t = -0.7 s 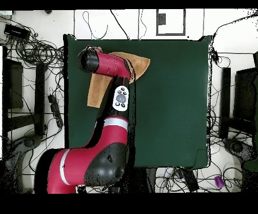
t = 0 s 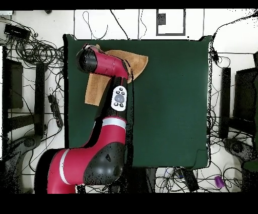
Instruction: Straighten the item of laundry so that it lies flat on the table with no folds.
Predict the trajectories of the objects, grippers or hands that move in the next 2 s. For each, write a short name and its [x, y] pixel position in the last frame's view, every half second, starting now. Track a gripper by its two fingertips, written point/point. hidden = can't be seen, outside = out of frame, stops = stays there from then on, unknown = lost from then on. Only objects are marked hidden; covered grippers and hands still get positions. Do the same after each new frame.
tan towel: [113, 73] [110, 70] [108, 67] [107, 66] [106, 65]
gripper: [97, 48]/[97, 48] [92, 45]/[92, 45] [91, 43]/[91, 43] [89, 42]/[89, 42] [88, 41]/[88, 41]

